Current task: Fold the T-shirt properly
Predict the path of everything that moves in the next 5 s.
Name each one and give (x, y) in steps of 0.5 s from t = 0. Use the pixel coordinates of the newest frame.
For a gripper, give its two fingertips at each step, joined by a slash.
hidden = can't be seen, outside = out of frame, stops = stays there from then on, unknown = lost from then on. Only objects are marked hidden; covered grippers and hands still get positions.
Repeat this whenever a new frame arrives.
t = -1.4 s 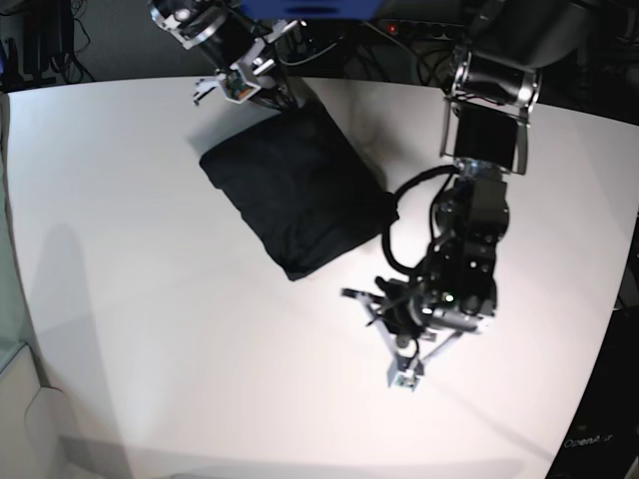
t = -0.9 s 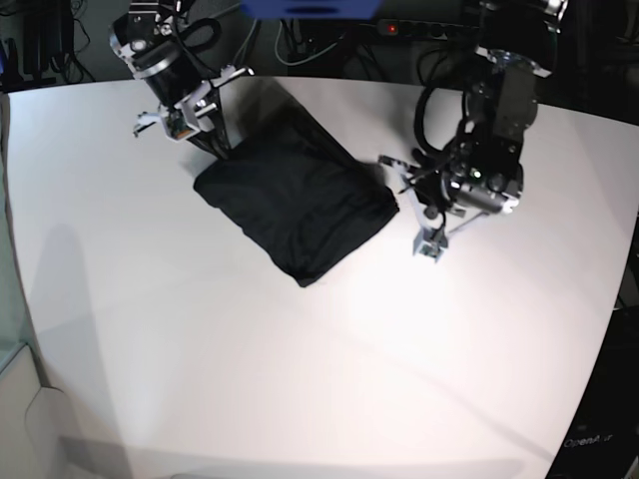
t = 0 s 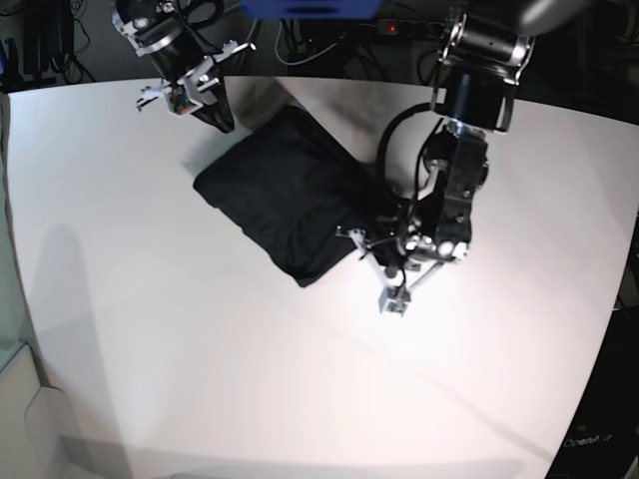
black folded T-shirt: (296, 196) (296, 196) (296, 196) (289, 197) (278, 200) (267, 202) stops
robot's left gripper: (380, 244)/(380, 244) (439, 270)/(438, 270) (428, 210)/(428, 210) (399, 198)/(398, 198) (384, 231)/(383, 230) (333, 261)/(333, 261) (324, 271)/(324, 271) (330, 290)/(329, 290) (423, 269)/(423, 269) (450, 185)/(450, 185) (458, 137)/(458, 137)
robot's right gripper: (235, 128)/(233, 129) (235, 125)/(234, 126) (235, 134)/(234, 134) (235, 134)/(234, 135) (235, 134)/(234, 135) (235, 130)/(234, 131) (236, 121)/(234, 122) (236, 109)/(234, 110) (199, 96)/(197, 97) (130, 86)/(128, 86) (106, 76)/(105, 76)

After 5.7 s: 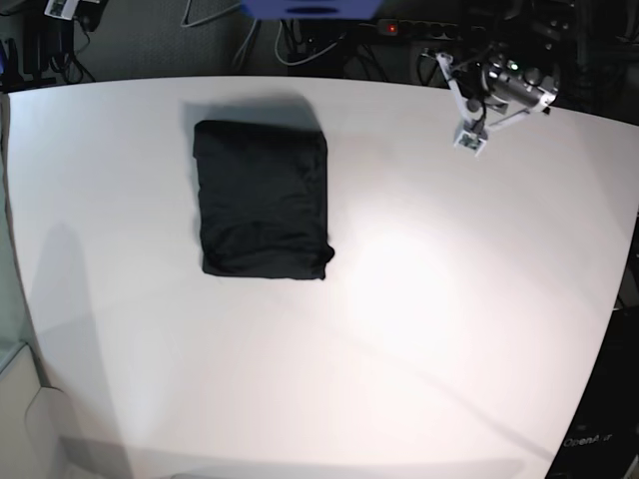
robot's left gripper: (470, 90)/(469, 90) (452, 55)/(451, 54) (443, 59)/(443, 58) (459, 20)/(459, 20) (459, 42)/(459, 42) (456, 39)/(456, 39) (450, 21)/(450, 21) (454, 16)/(454, 16) (453, 22)/(453, 22) (454, 12)/(454, 12) (455, 28)/(455, 28)
robot's right gripper: (93, 31)/(92, 31) (119, 28)/(118, 27) (134, 36)/(133, 36) (144, 28)/(143, 28) (131, 25)/(130, 24) (128, 25)/(126, 24) (134, 19)/(133, 19) (142, 21)/(142, 20) (157, 25)/(156, 25) (171, 13)/(170, 13) (183, 10)/(181, 10)

